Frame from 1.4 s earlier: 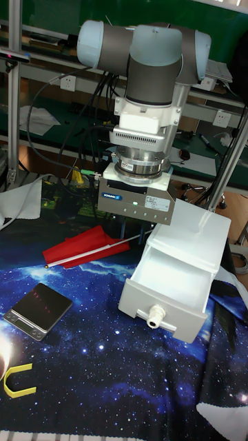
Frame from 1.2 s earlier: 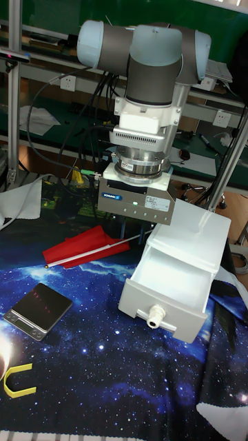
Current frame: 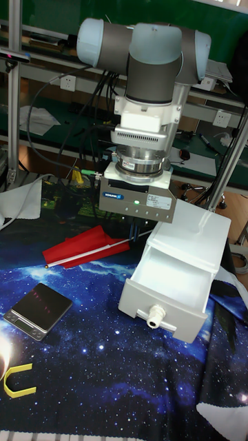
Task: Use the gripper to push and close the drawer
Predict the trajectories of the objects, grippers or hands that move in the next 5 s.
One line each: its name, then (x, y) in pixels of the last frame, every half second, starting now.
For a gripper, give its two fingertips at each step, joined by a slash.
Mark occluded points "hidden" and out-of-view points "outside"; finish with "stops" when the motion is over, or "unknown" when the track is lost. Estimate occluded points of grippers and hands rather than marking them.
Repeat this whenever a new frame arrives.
robot gripper: (131, 241)/(135, 242) (126, 240)/(131, 241) (122, 239)/(127, 240) (120, 239)/(125, 240) (122, 238)/(126, 240) (123, 238)/(128, 239) (124, 238)/(129, 239) (124, 238)/(129, 239) (125, 239)/(130, 240) (127, 258)/(132, 259) (129, 282)/(134, 283)

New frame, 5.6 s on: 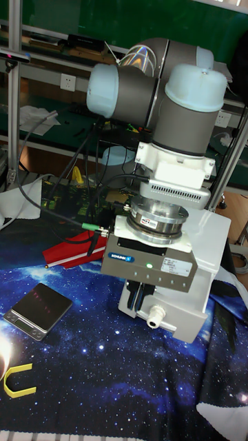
white drawer with white knob: (167, 293) (167, 293) (167, 293) (167, 293) (167, 292) (169, 289) (170, 287) (172, 282) (174, 276) (176, 271) (176, 270)
robot gripper: (131, 310)/(137, 311) (134, 313)/(139, 314) (136, 316)/(142, 318) (140, 311)/(146, 312) (143, 303)/(149, 305) (145, 299)/(151, 300) (147, 294)/(152, 295) (148, 293)/(154, 295) (150, 294)/(155, 295) (151, 294)/(157, 296) (159, 296)/(164, 298)

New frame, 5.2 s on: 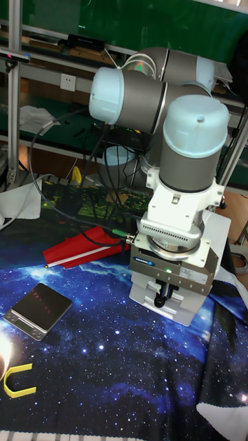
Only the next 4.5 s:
white drawer with white knob: (176, 270) (177, 269) (177, 269) (176, 267) (174, 265) (173, 263) (174, 262) stops
robot gripper: (162, 297)/(168, 299) (163, 300)/(169, 302) (164, 303)/(170, 305) (162, 298)/(168, 299) (160, 290)/(165, 292) (160, 284)/(165, 286) (164, 280)/(170, 282) (161, 281)/(166, 283) (155, 284)/(161, 285) (154, 280)/(161, 281)

